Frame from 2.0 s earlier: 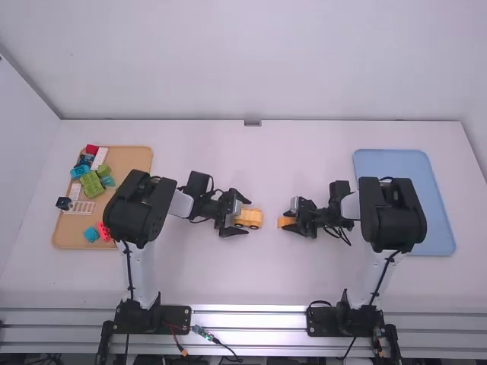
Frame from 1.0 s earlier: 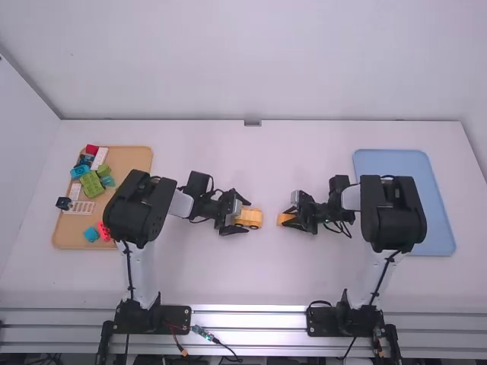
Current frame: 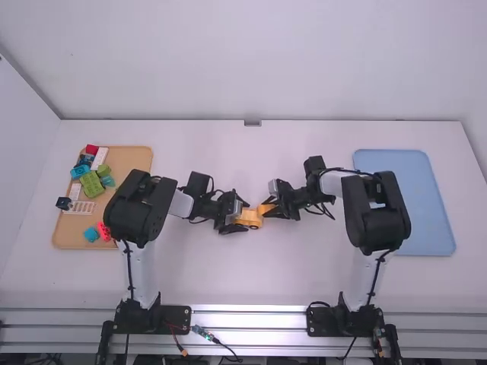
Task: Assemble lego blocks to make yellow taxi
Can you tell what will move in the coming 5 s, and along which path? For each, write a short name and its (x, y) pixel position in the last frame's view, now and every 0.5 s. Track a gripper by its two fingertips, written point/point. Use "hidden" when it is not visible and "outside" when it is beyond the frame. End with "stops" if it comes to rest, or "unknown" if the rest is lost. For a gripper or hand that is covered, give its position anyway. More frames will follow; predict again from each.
yellow lego brick: (267, 208) (263, 205) (261, 209) (258, 214) (253, 214) stops
robot's right gripper: (264, 214)/(263, 206) (259, 209)/(260, 201) (258, 215)/(259, 207) (253, 219)/(253, 210) (245, 219)/(246, 211) (242, 216)/(243, 208) (242, 216)/(243, 208) stops

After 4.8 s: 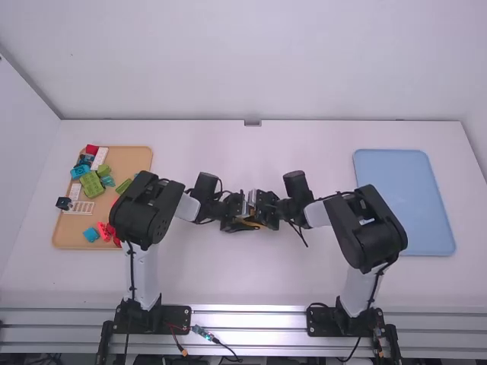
robot's right gripper: (245, 219)/(246, 210) (245, 219)/(245, 211) (240, 219)/(241, 210) (245, 216)/(246, 208) (242, 217)/(243, 209) (239, 216)/(240, 208) (239, 216)/(240, 208) (243, 222)/(245, 206) (249, 226)/(254, 198) (264, 217)/(273, 188) (265, 214)/(277, 186)

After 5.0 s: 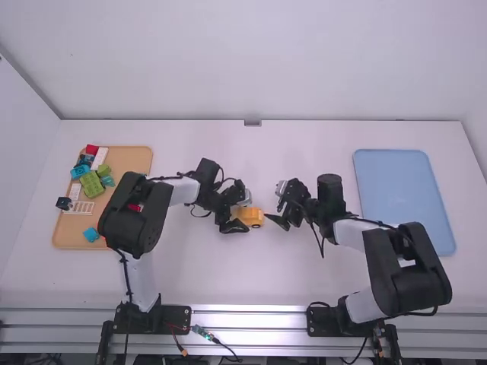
yellow toy car base with wheels: (248, 218) (248, 218) (248, 218) (248, 218) (248, 218) (240, 218) (235, 219) (238, 216) (268, 203) (331, 181) (377, 176)
yellow lego brick: (250, 212) (250, 212) (250, 212) (250, 212) (249, 212) (242, 212) (236, 213) (240, 209) (270, 197) (333, 177) (380, 173)
robot's left gripper: (247, 206)/(248, 230) (242, 191)/(245, 214) (208, 172)/(234, 180) (186, 167)/(216, 164) (179, 167)/(209, 163) (179, 168)/(209, 164) (179, 168)/(209, 163) (179, 168)/(209, 163) (184, 161)/(214, 158) (200, 161)/(228, 167) (211, 158)/(237, 168)
robot's right gripper: (265, 214)/(277, 186) (268, 214)/(280, 187) (268, 217)/(279, 190) (255, 225)/(259, 198) (239, 228)/(241, 199) (233, 228)/(236, 202) (231, 230)/(234, 203) (227, 226)/(228, 211) (252, 203)/(258, 188) (318, 172)/(333, 165) (366, 176)/(384, 176)

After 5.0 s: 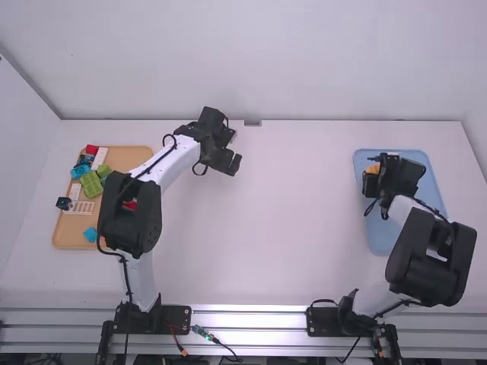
yellow toy car base with wheels: (377, 176) (391, 205) (388, 217) (388, 217) (388, 217) hidden hidden hidden hidden (388, 217) (388, 217)
yellow lego brick: (380, 173) (396, 203) hidden hidden hidden hidden hidden hidden hidden (393, 217) (393, 217)
robot's left gripper: (211, 158)/(237, 168) (212, 157)/(237, 167) (212, 156)/(237, 167) (210, 153)/(235, 165) (204, 149)/(230, 161) (194, 140)/(225, 148) (186, 149)/(214, 155) (152, 147)/(175, 148) (155, 177)/(166, 178) (162, 208)/(162, 208) (163, 220)/(163, 220)
robot's right gripper: (366, 176)/(384, 176) (382, 201)/(400, 205) (372, 211)/(402, 220) (362, 187)/(394, 189) (308, 167)/(337, 154) (269, 168)/(295, 149) (273, 149)/(300, 137) (316, 137)/(339, 134) (345, 166)/(357, 166) (348, 199)/(348, 199) (343, 221)/(343, 221)

